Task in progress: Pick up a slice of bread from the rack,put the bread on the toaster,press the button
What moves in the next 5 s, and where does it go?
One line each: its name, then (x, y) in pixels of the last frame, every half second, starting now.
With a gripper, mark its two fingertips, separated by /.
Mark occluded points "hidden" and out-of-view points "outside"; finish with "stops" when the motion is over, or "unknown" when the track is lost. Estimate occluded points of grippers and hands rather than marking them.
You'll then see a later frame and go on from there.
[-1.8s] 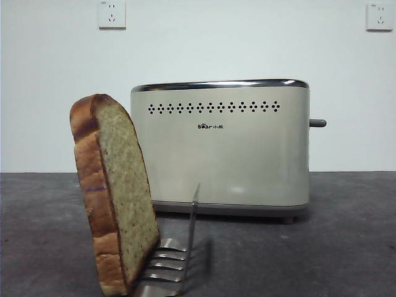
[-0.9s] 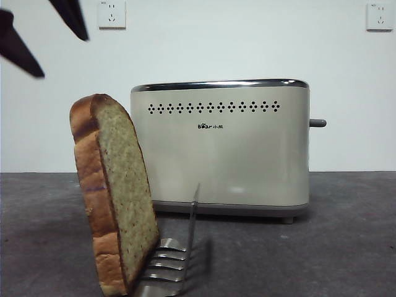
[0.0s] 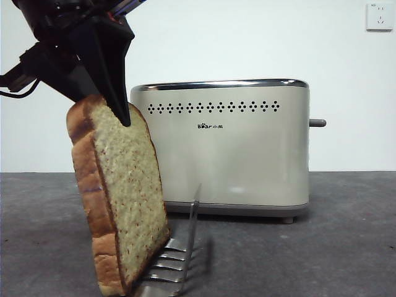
slice of bread: (118, 193) (122, 146) (139, 72) (179, 0) (207, 5) (205, 25) (201, 41) (206, 58) (215, 79) (222, 91) (223, 91)
left gripper: (109, 127)/(128, 126) (113, 87)/(130, 86) (115, 62)/(132, 61) outside outside outside (187, 7)/(187, 7) (199, 30)/(198, 29) (216, 56)/(214, 56) (227, 66)/(225, 67) (231, 65)/(226, 67)

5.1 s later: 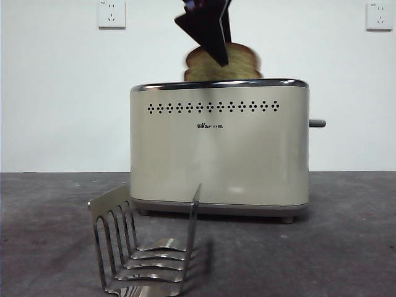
slice of bread: (223, 90) (220, 91) (220, 91) (220, 92) (220, 117) (220, 123) (219, 126) (219, 127) (219, 127) (219, 125) (219, 106)
grey toaster lever: (317, 123) (317, 124) (317, 124) (318, 126) (317, 148) (317, 155) (317, 162) (317, 163) (317, 163) (317, 159) (317, 139)
right gripper: outside outside (321, 79)/(323, 83) (317, 117)/(319, 120) (314, 141)/(316, 144) (314, 147)/(316, 150) (312, 154)/(314, 157) (312, 155)/(315, 157) (312, 155)/(314, 158) (314, 151)/(316, 154) (319, 124)/(322, 127)

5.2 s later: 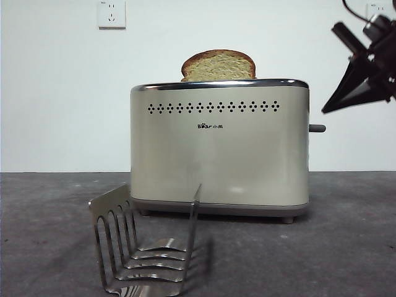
right gripper: (322, 110)/(324, 113) (362, 33)/(364, 36) outside outside outside outside outside outside outside outside outside

